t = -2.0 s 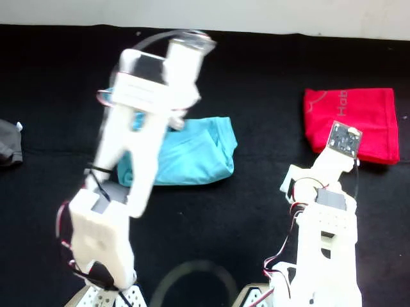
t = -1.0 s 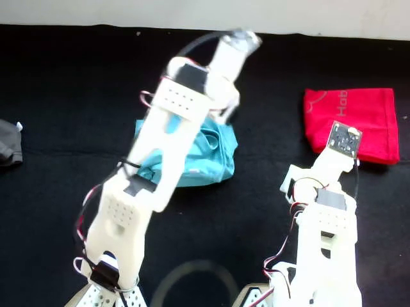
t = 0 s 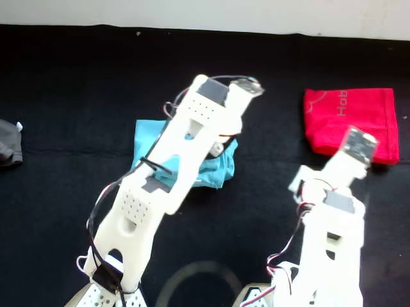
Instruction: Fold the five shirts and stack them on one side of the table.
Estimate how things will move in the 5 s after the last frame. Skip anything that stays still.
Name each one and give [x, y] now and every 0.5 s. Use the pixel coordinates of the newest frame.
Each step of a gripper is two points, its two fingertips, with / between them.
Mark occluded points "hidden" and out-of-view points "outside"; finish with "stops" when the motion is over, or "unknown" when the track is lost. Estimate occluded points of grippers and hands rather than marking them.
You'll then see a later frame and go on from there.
left gripper: [208, 159]/[204, 155] [190, 145]/[186, 142] [217, 177]/[212, 173] [214, 186]/[201, 175] [209, 184]/[193, 170] [203, 176]/[187, 163] [196, 167]/[188, 161] [197, 167]/[190, 162] [208, 178]/[195, 167] [198, 164]/[186, 155] [175, 134]/[169, 130]
right gripper: [300, 185]/[316, 193] [312, 186]/[326, 195] [312, 186]/[326, 195] [312, 186]/[326, 195] [312, 186]/[326, 195] [312, 186]/[326, 195] [312, 186]/[326, 195] [312, 186]/[326, 195] [312, 186]/[326, 195] [311, 184]/[326, 193] [308, 180]/[326, 189]

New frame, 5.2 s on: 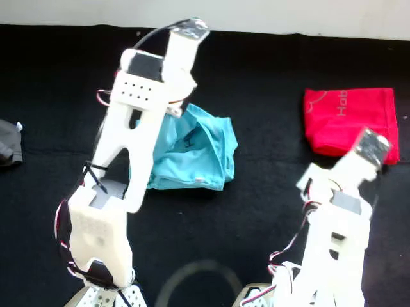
left gripper: [166, 122]/[162, 120] [161, 120]/[157, 117] [157, 118]/[153, 115] [156, 118]/[152, 116] [155, 111]/[151, 109] [155, 106]/[151, 104] [155, 107]/[151, 104] [155, 108]/[151, 105] [172, 129]/[168, 126] [194, 155]/[190, 152] [211, 175]/[207, 172]
right gripper: [307, 179]/[326, 188] [242, 148]/[265, 146] [209, 152]/[230, 149] [213, 143]/[230, 142] [229, 135]/[246, 136] [212, 136]/[232, 136] [202, 134]/[222, 134] [209, 129]/[225, 130] [236, 142]/[254, 144] [269, 159]/[289, 163] [295, 173]/[318, 178]

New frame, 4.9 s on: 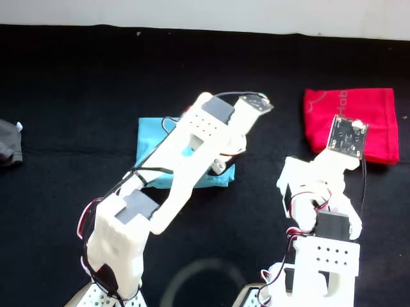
left gripper: [211, 175]/[207, 172] [223, 171]/[210, 162] [232, 178]/[216, 167] [231, 170]/[223, 164] [232, 164]/[223, 157] [228, 170]/[214, 155] [219, 174]/[207, 160] [216, 176]/[207, 166] [213, 177]/[207, 172] [214, 169]/[210, 166] [217, 158]/[214, 155]
right gripper: [295, 173]/[318, 178] [303, 178]/[324, 186] [307, 181]/[327, 190] stops

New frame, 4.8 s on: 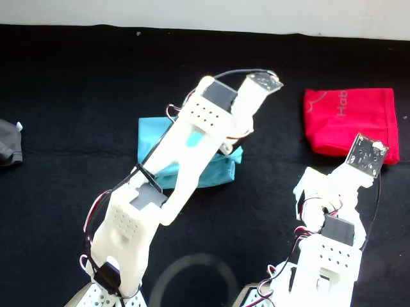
left gripper: [218, 154]/[214, 151] [219, 164]/[213, 158] [221, 168]/[212, 158] [221, 154]/[217, 151] [226, 159]/[222, 156] [189, 143]/[185, 140] [158, 130]/[154, 128] [154, 131]/[149, 128] [139, 126]/[134, 124] [135, 141]/[131, 139] [140, 169]/[136, 167]
right gripper: [307, 181]/[327, 190] [307, 181]/[327, 190] [307, 181]/[327, 190] [307, 181]/[327, 190] [303, 180]/[324, 188] [282, 177]/[304, 180] [256, 174]/[279, 172] [223, 168]/[243, 163] [239, 157]/[260, 153] [234, 142]/[256, 139] [217, 124]/[237, 122]

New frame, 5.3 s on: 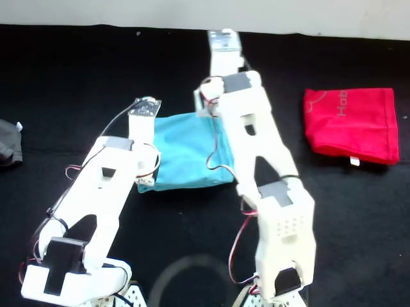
turquoise shirt: [186, 150] [188, 151] [188, 150] [188, 151] [188, 150] [187, 149] [186, 150] [185, 150] [185, 151] [223, 131] [304, 115]
left gripper: [143, 186]/[138, 184] [143, 192]/[138, 190] [142, 187]/[137, 185] [142, 144]/[138, 142] [141, 142]/[137, 141] [136, 140]/[132, 140] [118, 132]/[113, 132] [106, 135]/[101, 135] [98, 147]/[94, 147] [106, 177]/[101, 177] [107, 182]/[102, 182]
right gripper: [207, 113]/[226, 111] [222, 129]/[238, 127] [223, 108]/[242, 107] [213, 120]/[231, 118] [222, 117]/[240, 116] [226, 117]/[244, 117] [215, 128]/[232, 125] [208, 137]/[224, 134] [206, 144]/[217, 141] [243, 115]/[249, 113] [320, 105]/[327, 104]

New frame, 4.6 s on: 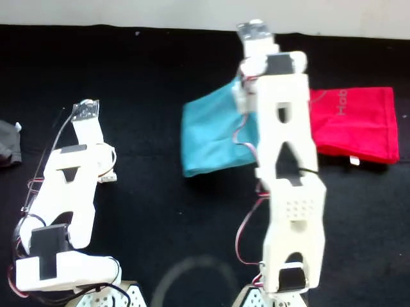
turquoise shirt: [232, 127] [322, 112] [340, 111] [352, 114] [353, 116] stops
right gripper: [251, 108]/[258, 106] [338, 104]/[344, 103] [370, 111]/[376, 109] [379, 120]/[385, 118] [385, 108]/[396, 111] [374, 108]/[389, 111] [371, 117]/[385, 120] [384, 116]/[398, 120] [375, 93]/[393, 100] [380, 36]/[406, 40] [351, 88]/[409, 80]

